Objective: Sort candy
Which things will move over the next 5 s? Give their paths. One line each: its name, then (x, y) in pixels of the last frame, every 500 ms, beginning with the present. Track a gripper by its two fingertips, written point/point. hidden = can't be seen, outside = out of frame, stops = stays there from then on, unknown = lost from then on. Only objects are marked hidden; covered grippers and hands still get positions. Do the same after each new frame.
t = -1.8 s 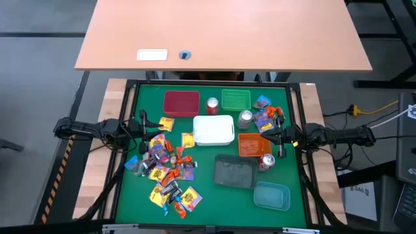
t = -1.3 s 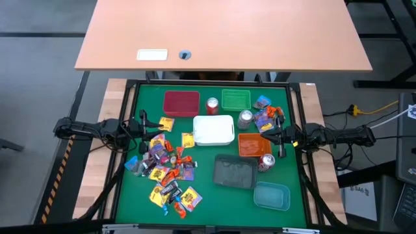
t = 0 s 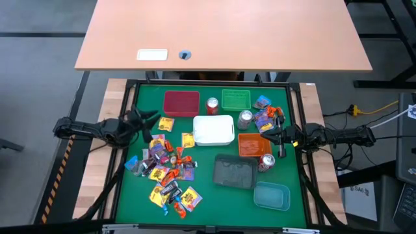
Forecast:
yellow candy packet: (166, 124) (166, 124) (166, 124) (166, 124) (166, 125) (170, 118) (175, 111) (178, 105) (177, 102) (178, 108) (178, 108)
robot's left gripper: (158, 111)/(161, 115) (160, 112)/(165, 117) (162, 117)/(167, 122) (162, 121)/(166, 126) (163, 126)/(165, 129) (167, 127)/(167, 127) (177, 125)/(177, 125) (176, 105)/(176, 105) (175, 103)/(175, 103) (174, 100)/(178, 103) (185, 116)/(187, 121)

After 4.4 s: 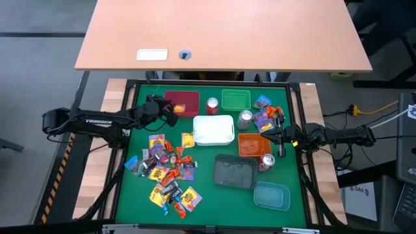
orange wrapped candy: (168, 146) hidden hidden hidden hidden (165, 140) (165, 140) (165, 139) (171, 135) (186, 127) (198, 128)
robot's left gripper: (173, 101)/(177, 104) (184, 112)/(187, 116) (184, 135)/(186, 139) (173, 149)/(176, 151) (169, 149)/(172, 151) (165, 145)/(169, 147) (163, 144)/(167, 146) (165, 145)/(166, 145) (169, 144)/(169, 144) (187, 134)/(187, 134) (200, 136)/(200, 136)

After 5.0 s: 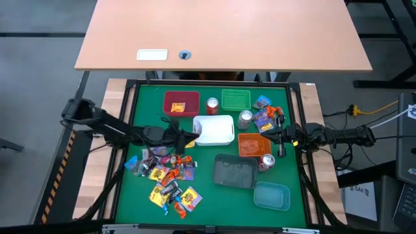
orange wrapped candy: (198, 128) (202, 128) (207, 128) (212, 129) stops
yellow candy packet: (188, 140) (188, 140) (188, 140) (188, 140) (188, 140) (188, 140) (188, 140) (188, 140) (188, 140) (187, 139) (181, 125)
robot's left gripper: (200, 136)/(200, 136) (210, 137)/(210, 137) (208, 130)/(209, 133) (203, 115)/(204, 120) (195, 117)/(198, 121) (184, 130)/(186, 133) (182, 136)/(184, 140) (185, 136)/(187, 140) (185, 140)/(186, 143) (183, 141)/(183, 141) (179, 124)/(179, 124)
robot's right gripper: (261, 135)/(261, 135) (261, 135)/(261, 135) (261, 135)/(261, 135) (261, 135)/(261, 135) (261, 135)/(261, 135) (261, 133)/(261, 133) (261, 133)/(261, 132) (261, 132)/(261, 132) (261, 131)/(261, 131) (261, 131)/(261, 130) (271, 113)/(271, 113)

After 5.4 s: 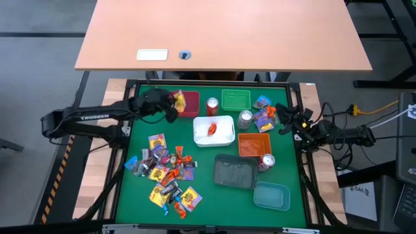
yellow candy packet: (179, 101) (177, 99) (173, 105) stops
robot's left gripper: (177, 99)/(177, 99) (176, 98)/(176, 98) (178, 94)/(180, 96) (180, 90)/(183, 92) stops
robot's right gripper: (276, 106)/(277, 104) (279, 103)/(282, 98) (278, 93)/(286, 89) (277, 86)/(285, 83) (267, 89)/(273, 86) (263, 94)/(270, 93) (262, 98)/(269, 96) (262, 100)/(268, 98) (261, 103)/(267, 101) (261, 105)/(267, 102) (263, 104)/(265, 103)

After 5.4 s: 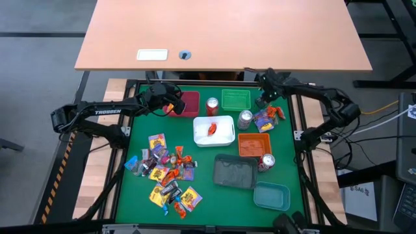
blue candy packet: (261, 96) (252, 87) (240, 91) (239, 99) stops
yellow and purple candy packet: (157, 141) (157, 141) (157, 141) (157, 141) (157, 141) (157, 141) (157, 141) (159, 140) (160, 139) (167, 130) (183, 110)
robot's left gripper: (181, 91)/(184, 93) (181, 91)/(184, 93) (182, 92)/(184, 94) (184, 95)/(186, 98) (174, 118)/(176, 122) (161, 133)/(164, 137) (161, 136)/(164, 141) (159, 139)/(162, 143) (164, 140)/(164, 140) (173, 136)/(173, 136) (183, 109)/(183, 109)
robot's right gripper: (265, 98)/(266, 98) (252, 89)/(252, 89) (241, 92)/(241, 92) (240, 93)/(242, 91) (239, 95)/(243, 90) (240, 95)/(243, 90) (249, 95)/(252, 90) (259, 101)/(263, 96) (264, 111)/(267, 107) stops

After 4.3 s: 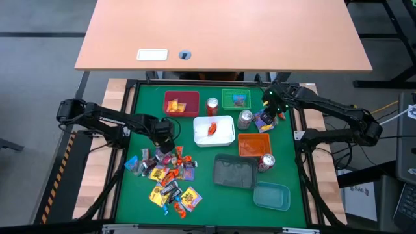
yellow and purple candy packet: (161, 138) (176, 118) (180, 103) (179, 98) stops
purple candy packet: (261, 116) (261, 116) (261, 116) (261, 116) (261, 116) (261, 116) (259, 111) (256, 102) (253, 93) (247, 93) (240, 94)
robot's left gripper: (167, 139)/(167, 139) (180, 122)/(180, 122) (178, 98)/(178, 98) (174, 93)/(177, 96) (177, 95)/(179, 97) (177, 95)/(179, 97) (177, 95)/(179, 97) (177, 95)/(179, 97) (177, 95)/(179, 97) (178, 96)/(180, 98) (187, 115)/(188, 117)
robot's right gripper: (264, 114)/(268, 109) (262, 111)/(266, 107) (262, 111)/(266, 107) (262, 111)/(266, 107) (265, 117)/(270, 114) (264, 120)/(269, 117) (264, 118)/(265, 118) (264, 115)/(264, 115) (258, 96)/(258, 96) (245, 92)/(245, 92) (244, 94)/(244, 94)

